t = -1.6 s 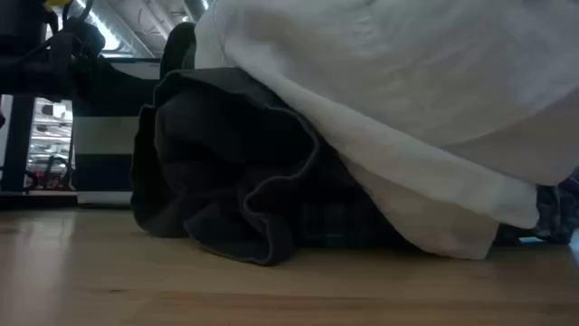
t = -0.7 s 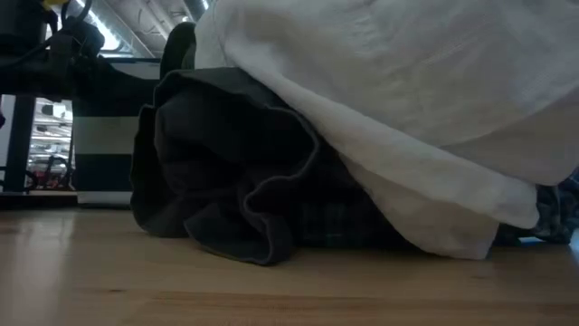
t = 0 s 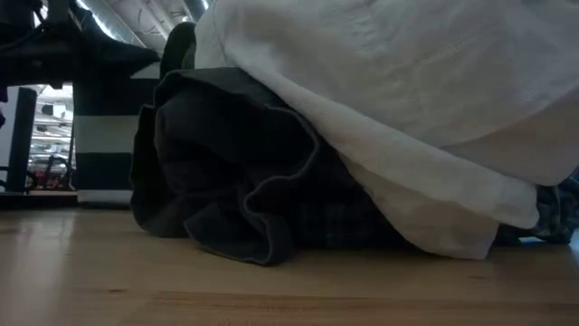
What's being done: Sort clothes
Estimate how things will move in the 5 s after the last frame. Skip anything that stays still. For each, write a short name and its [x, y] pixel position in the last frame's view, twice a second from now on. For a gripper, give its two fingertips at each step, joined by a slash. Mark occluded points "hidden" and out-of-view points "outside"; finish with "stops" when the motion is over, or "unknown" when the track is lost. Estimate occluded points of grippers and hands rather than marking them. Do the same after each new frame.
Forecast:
white shirt: [398, 109] [398, 109] [398, 109] [398, 109] [398, 109] [398, 109] [398, 109] [396, 113] [397, 118] [383, 116] [321, 85]
robot's left gripper: [159, 56]/[159, 55] outside outside outside outside outside outside [363, 52]/[368, 28] [340, 116]/[341, 115] [382, 49]/[383, 49] outside
robot's right gripper: [438, 110]/[438, 111] [439, 102]/[439, 103] [450, 56]/[449, 57] [468, 19]/[467, 20] [468, 19]/[467, 20] [471, 15]/[470, 17] [467, 21]/[466, 22] [465, 24]/[465, 25] stops

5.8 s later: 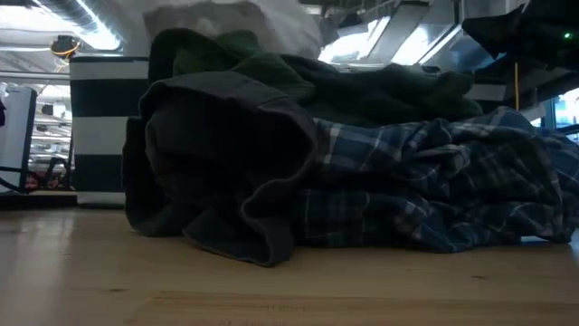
white shirt: [222, 36] [217, 84] [217, 97] [217, 98] [217, 98] [217, 98] [220, 93] [226, 82] hidden hidden hidden
robot's left gripper: outside [201, 7]/[202, 7] [198, 84]/[200, 84] [194, 84]/[203, 86] [238, 16]/[245, 6] [259, 32]/[262, 31] [260, 49]/[262, 52] [261, 44]/[261, 44] [218, 26]/[218, 26] [193, 75]/[194, 75] [197, 82]/[206, 83]

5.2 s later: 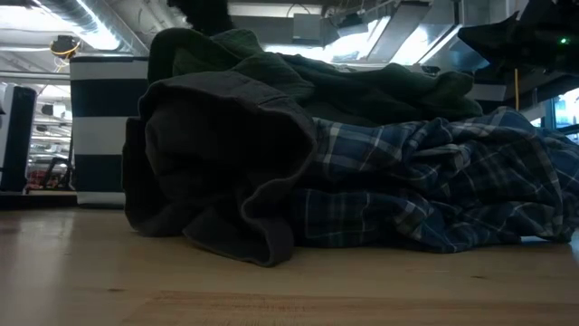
robot's left gripper: [236, 50]/[243, 42] [265, 38]/[267, 40] [262, 57]/[258, 72] [273, 46]/[272, 61] [275, 55]/[274, 64] [247, 42]/[247, 42] [219, 58]/[220, 58] [224, 24]/[229, 19] outside outside [217, 12]/[217, 3]
robot's right gripper: [458, 39]/[458, 40] [457, 40]/[457, 41] [457, 40]/[457, 41] [457, 40]/[457, 41] [457, 41]/[456, 42] [456, 42]/[456, 43] [456, 42]/[456, 43] [460, 30]/[460, 32] outside outside outside

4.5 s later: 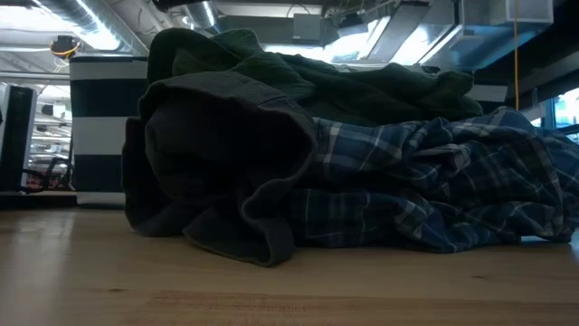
green garment: [309, 82] [309, 82] [309, 82] [315, 84] [326, 84] [339, 83] [335, 88] [331, 92] [329, 78] [330, 51] [346, 39]
blue plaid shirt: [436, 183] [436, 183] [436, 183] [436, 183] [448, 184] [472, 184] [465, 182] [447, 180] [443, 177] [441, 173] [440, 172]
dark gray garment: [220, 166] [220, 166] [220, 166] [220, 167] [238, 168] [272, 170] [264, 170] [245, 169] [244, 166] stops
robot's left gripper: outside [217, 12]/[217, 3] [215, 24]/[215, 13] [211, 73]/[209, 64] [249, 111]/[249, 107] [256, 111]/[256, 107] [256, 109]/[257, 105] [262, 99]/[260, 90] [258, 80]/[254, 69] outside outside
robot's right gripper: outside outside [350, 46]/[343, 56] [321, 91]/[324, 97] [296, 71]/[300, 81] [300, 46]/[294, 67] [270, 117]/[278, 116] [263, 131]/[269, 129] [288, 98]/[288, 97] [319, 0]/[319, 1] outside

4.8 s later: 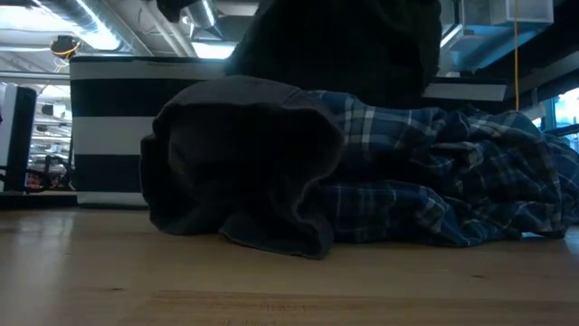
green garment: [339, 43] [360, 29] [376, 35] [385, 69] [385, 104] hidden hidden hidden hidden hidden hidden
robot's left gripper: outside outside outside outside outside stops
robot's right gripper: outside outside outside [374, 44]/[375, 44] [369, 95]/[370, 94] [357, 134]/[358, 134] [349, 160]/[352, 159] [350, 140]/[361, 136] [351, 69]/[362, 73] [336, 9]/[339, 24] outside

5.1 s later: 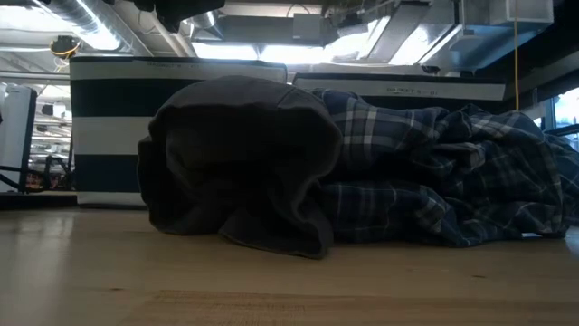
blue plaid shirt: [440, 172] [440, 172] [439, 174] [439, 176] [438, 178] [438, 179] [458, 172] [438, 138] [412, 111] [386, 75] [380, 59]
dark gray garment: [241, 165] [241, 165] [241, 165] [242, 166] [242, 167] [244, 168] [255, 167] [243, 163] [241, 161] stops
robot's right gripper: outside outside/[335, 3] [367, 93]/[353, 101] [361, 160]/[347, 155] [344, 229]/[333, 213] [338, 237]/[337, 236] [367, 181]/[366, 181] [370, 81]/[369, 80] [368, 1]/[369, 1] outside outside

